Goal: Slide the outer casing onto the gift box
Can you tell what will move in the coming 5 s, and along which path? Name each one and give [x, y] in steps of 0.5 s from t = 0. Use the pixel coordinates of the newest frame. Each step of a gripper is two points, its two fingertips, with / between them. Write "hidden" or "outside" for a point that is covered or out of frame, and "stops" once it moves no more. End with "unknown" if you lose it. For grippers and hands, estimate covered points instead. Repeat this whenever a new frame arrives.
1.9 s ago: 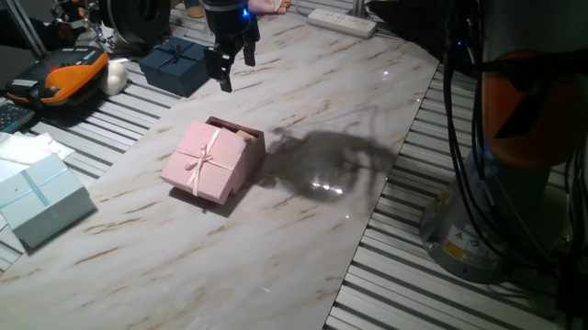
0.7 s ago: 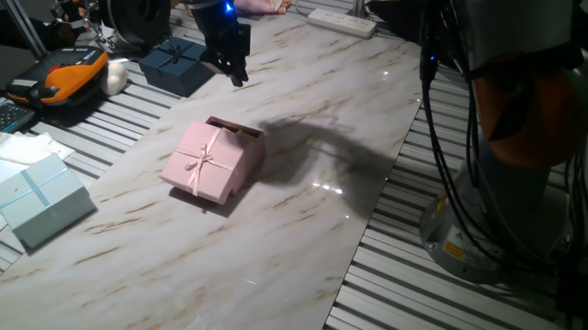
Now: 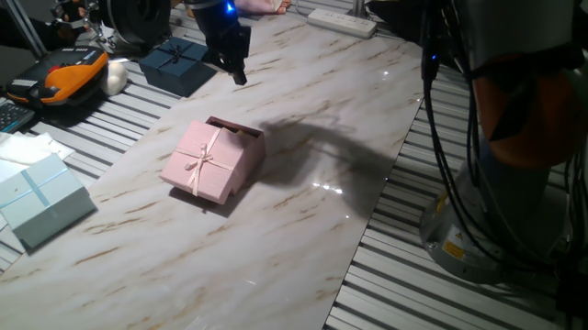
black two-finger gripper: [240, 84]/[243, 82] [240, 85]/[243, 83] [239, 85]/[243, 83] [239, 85]/[243, 83] [239, 85]/[243, 83] [232, 87]/[236, 86] [212, 99]/[216, 97] [199, 135]/[203, 133] [189, 170]/[193, 168] [179, 188]/[183, 186] [178, 197]/[182, 195]

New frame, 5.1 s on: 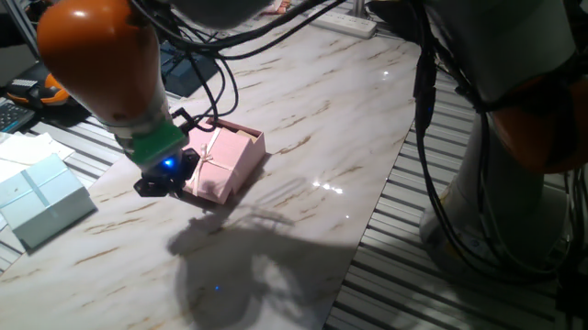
pink gift box lid with ribbon: [206, 163] [206, 163] [207, 162] [209, 159] [212, 155] [218, 148] stops
black two-finger gripper: [178, 198]/[182, 196] [184, 202]/[187, 200] [187, 199]/[191, 197] [190, 194]/[194, 193] [193, 187]/[197, 185] [197, 178]/[201, 176] [198, 170]/[202, 168] [200, 151]/[204, 149] [207, 137]/[210, 135] [213, 137]/[216, 135] [212, 135]/[215, 133]

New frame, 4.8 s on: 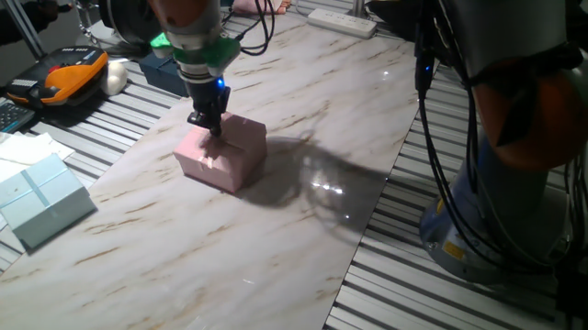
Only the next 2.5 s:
black two-finger gripper: [215, 138]/[219, 136] [210, 133]/[213, 131] [215, 133]/[218, 131] [217, 132]/[221, 131] [208, 130]/[212, 128] [199, 128]/[203, 126]

